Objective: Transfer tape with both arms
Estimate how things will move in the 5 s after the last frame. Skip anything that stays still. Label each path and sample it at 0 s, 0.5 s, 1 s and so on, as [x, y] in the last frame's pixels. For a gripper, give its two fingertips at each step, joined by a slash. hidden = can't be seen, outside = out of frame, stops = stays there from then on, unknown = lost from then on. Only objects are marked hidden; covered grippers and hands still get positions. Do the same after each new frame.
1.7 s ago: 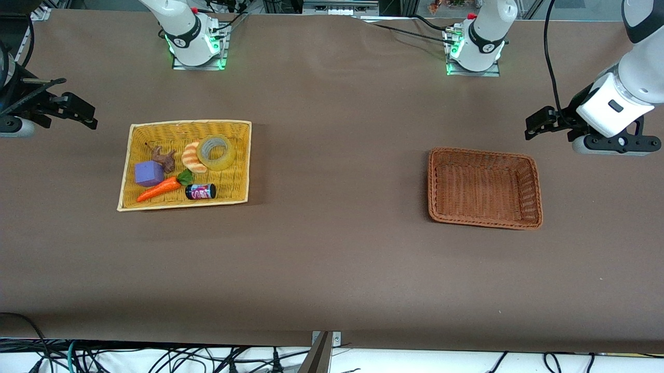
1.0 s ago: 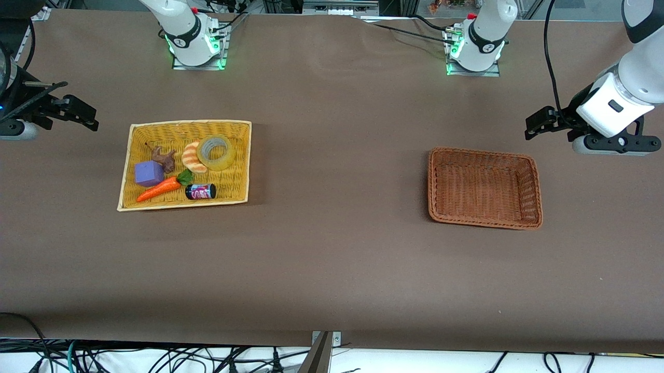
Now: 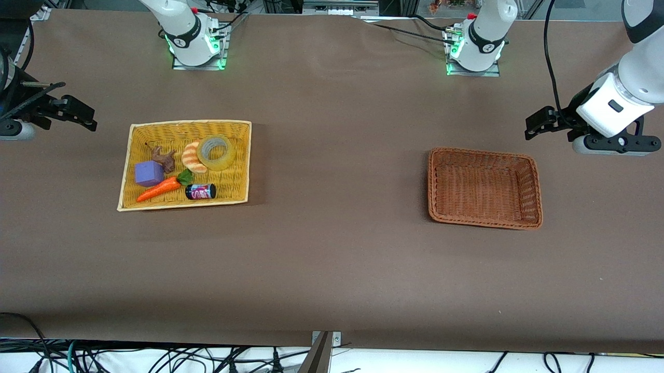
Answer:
robot's right gripper: [51, 126]/[93, 127] [49, 126]/[91, 127] [48, 126]/[90, 127] [60, 140]/[100, 142] [105, 154]/[139, 154] [155, 154]/[184, 155] [172, 152]/[200, 153] [182, 155]/[209, 155] [188, 155]/[213, 155] [200, 155]/[210, 155] [205, 155]/[211, 154]

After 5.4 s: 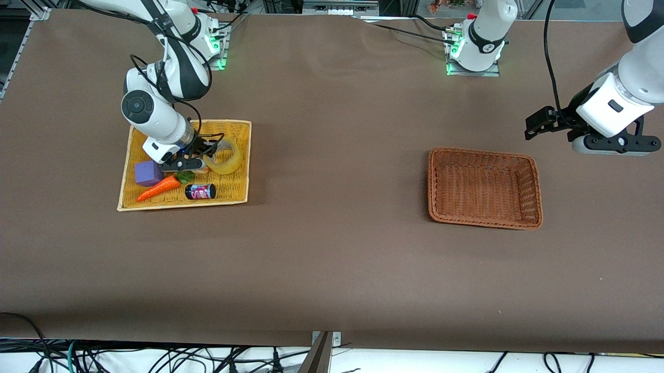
yellow tape roll: [223, 156] [228, 156] [264, 157] [306, 163] [345, 169] stops
robot's left gripper: [528, 135]/[567, 137] [528, 135]/[567, 137] [528, 135]/[567, 137] [527, 135]/[567, 137] [527, 135]/[566, 137] [527, 135]/[566, 137] [527, 135]/[566, 137] [511, 134]/[550, 140] [445, 136]/[480, 143] [391, 155]/[422, 159] [354, 158]/[381, 164]
robot's right gripper: [204, 156]/[210, 155] [200, 155]/[206, 155] [253, 152]/[260, 152] [316, 160]/[322, 162] [327, 163]/[332, 164] [324, 166]/[339, 169] [259, 190]/[292, 191] [158, 188]/[195, 186] [55, 169]/[97, 171] [35, 133]/[81, 138] [18, 122]/[63, 124]

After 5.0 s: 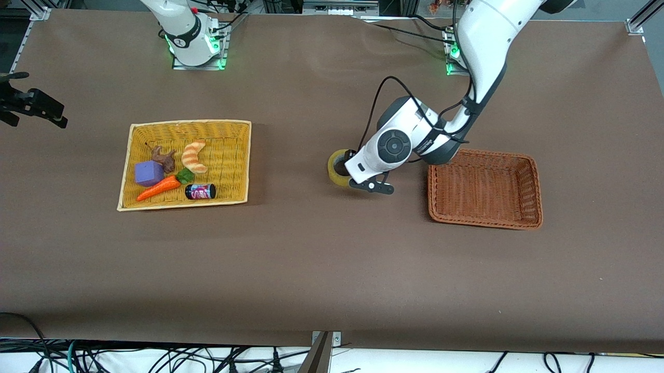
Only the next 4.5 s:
yellow tape roll: [345, 167] [347, 169] [358, 169] [390, 168] [444, 177] [497, 187] stops
robot's left gripper: [353, 159]/[379, 165] [358, 171]/[373, 176] [363, 174]/[369, 176] [407, 166]/[414, 167] [483, 175]/[490, 177] [505, 190]/[513, 196] [490, 182]/[515, 203] [506, 158]/[544, 177] [547, 137]/[590, 143] [550, 134]/[593, 139]
robot's right gripper: [19, 123]/[64, 125] [24, 131]/[69, 132] stops

